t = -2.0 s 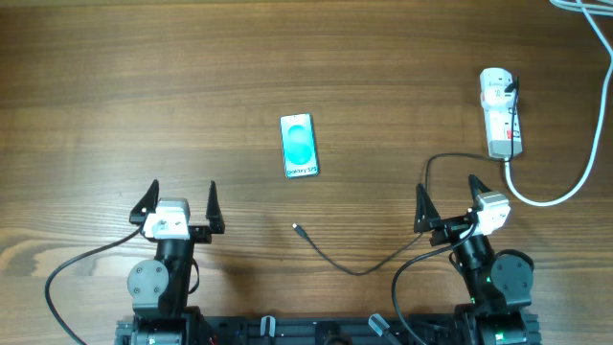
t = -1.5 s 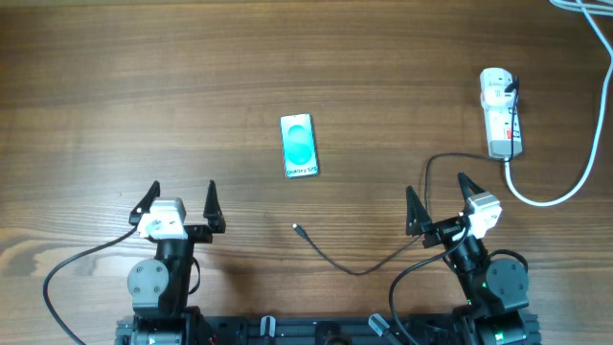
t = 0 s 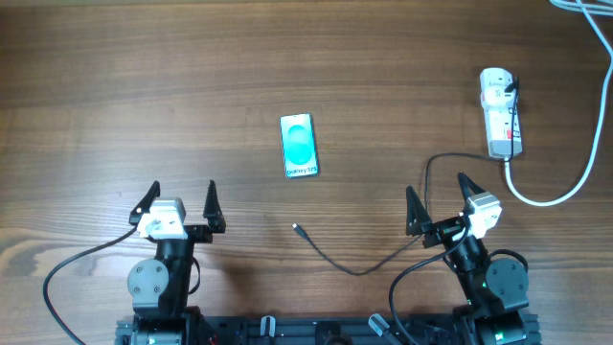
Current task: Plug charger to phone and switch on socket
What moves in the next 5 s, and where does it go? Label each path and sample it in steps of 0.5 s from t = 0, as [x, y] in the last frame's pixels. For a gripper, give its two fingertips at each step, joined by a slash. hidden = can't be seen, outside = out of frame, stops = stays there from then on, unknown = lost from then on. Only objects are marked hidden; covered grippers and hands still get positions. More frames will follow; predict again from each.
robot's left gripper: [160, 183]/[212, 183] [160, 183]/[212, 183] [160, 183]/[212, 183] [160, 183]/[212, 183] [163, 177]/[216, 180] [180, 167]/[234, 185] [185, 135]/[238, 156] [204, 141]/[249, 158] [206, 159]/[248, 157] [244, 145]/[296, 140] [257, 152]/[307, 136]

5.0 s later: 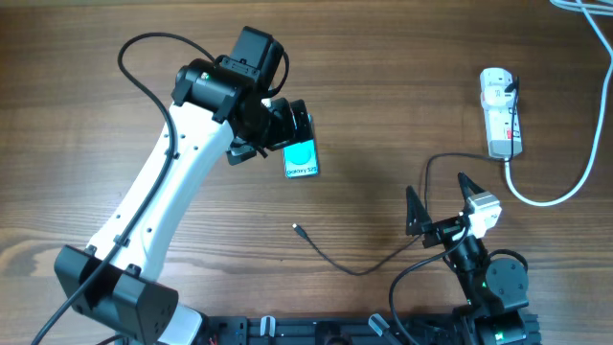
blue-screen Galaxy phone: [299, 146] [299, 146] [299, 146] [299, 146] [299, 146] [299, 146] [299, 146] [299, 146] [300, 142] [303, 125] [307, 107]
robot's left gripper: [257, 152]/[307, 136] [274, 149]/[321, 137] [279, 149]/[323, 141] [278, 139]/[321, 137] [278, 143]/[320, 141] [277, 146]/[318, 144] [277, 148]/[318, 141] [283, 153]/[321, 147] [287, 152]/[317, 148] [298, 142]/[327, 133] [314, 117]/[319, 89]

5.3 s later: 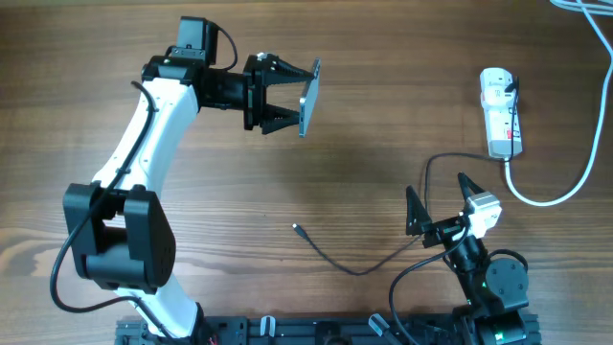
blue-screen Galaxy phone: [309, 97] [291, 90] [280, 86] [280, 88] [280, 89] [280, 90] [280, 90] hidden hidden hidden hidden
robot's left gripper: [309, 114]/[311, 81] [281, 102]/[280, 67] [281, 102]/[280, 67] [281, 102]/[280, 67] [281, 107]/[280, 71] [281, 107]/[280, 71] [281, 107]/[280, 71] [281, 107]/[280, 71] [281, 108]/[281, 72] [282, 109]/[282, 74] [289, 113]/[290, 77]
robot's right gripper: [410, 188]/[457, 174] [410, 188]/[457, 174] [410, 188]/[457, 174] [410, 188]/[457, 174] [410, 188]/[457, 174] [410, 186]/[454, 172] [430, 196]/[454, 174] [380, 168]/[416, 153] [310, 152]/[366, 137] [257, 107]/[307, 99] [274, 100]/[298, 97]

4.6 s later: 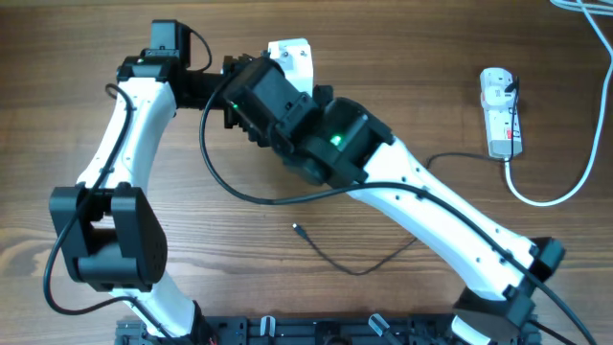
blue-screen Galaxy phone: hidden hidden hidden hidden hidden [290, 84] hidden hidden hidden [279, 83] [275, 80]
robot's left gripper: [286, 111]/[288, 76] [289, 113]/[290, 77] [289, 113]/[290, 77] [289, 113]/[290, 77] [287, 114]/[288, 72] [288, 108]/[290, 75] [289, 98]/[289, 85] [288, 92]/[288, 91] [286, 84]/[286, 83] [278, 84]/[279, 83] [282, 79]/[282, 78]
robot's right gripper: [262, 103]/[306, 97] [274, 100]/[298, 97] [273, 98]/[294, 96] [278, 97]/[289, 96] [283, 92]/[286, 92] [296, 81]/[297, 83] [290, 90]/[291, 93] [292, 80]/[298, 103] [318, 91]/[382, 102] [322, 197]/[362, 190] [344, 189]/[393, 189]

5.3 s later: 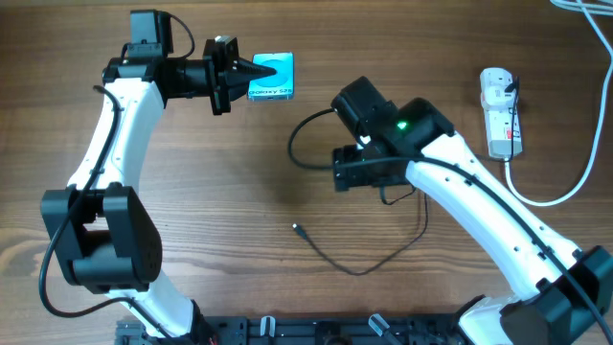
blue-screen Galaxy phone: [272, 77] [245, 68] [239, 67] [239, 67] [239, 67] [239, 67] [239, 67] [239, 66] [239, 66] [256, 62] [273, 71]
black charger cable: [426, 203] [426, 203] [426, 203] [426, 203] [426, 203] [426, 203] [422, 202] [418, 201] [413, 200] [392, 195] [388, 183]
robot's left gripper: [274, 75]/[274, 75] [240, 66]/[240, 66] [240, 66]/[240, 66] [240, 66]/[240, 66] [240, 66]/[240, 66] [240, 66]/[240, 66] [240, 66]/[240, 66] [240, 66]/[240, 66] [240, 66]/[240, 66] [253, 63]/[253, 62] [268, 69]/[268, 69]
robot's right gripper: [342, 178]/[384, 174] [296, 231]/[315, 217] [296, 256]/[309, 243] [296, 247]/[311, 231] [303, 240]/[316, 227] [301, 240]/[314, 228] [304, 239]/[313, 230] [306, 237]/[311, 233] [300, 241]/[301, 241] [288, 226]/[288, 226] [299, 202]/[300, 201]

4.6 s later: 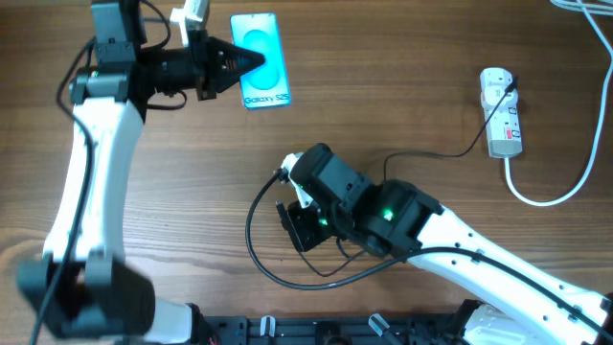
blue-screen Galaxy phone: [261, 60] [276, 73] [293, 87] [301, 94] [302, 94] [303, 94] [303, 95] [302, 96] [301, 96] stops
black charger cable: [389, 194] [388, 181] [387, 172] [389, 168] [389, 168] [389, 168] [389, 168] [389, 169] [389, 170] [390, 172] [392, 175]
robot's left gripper: [263, 61]/[263, 61] [280, 75]/[281, 75] [291, 88]/[292, 88] [303, 95]/[303, 95] stops
robot's right gripper: [285, 223]/[286, 223] [299, 199]/[300, 199] [295, 186]/[295, 186] [301, 176]/[302, 176] [301, 175]/[301, 174] [299, 175]/[299, 174] [298, 175]/[299, 174] [298, 174]/[298, 174] [299, 175]/[299, 175] [297, 173]/[297, 173] [296, 169]/[298, 168]

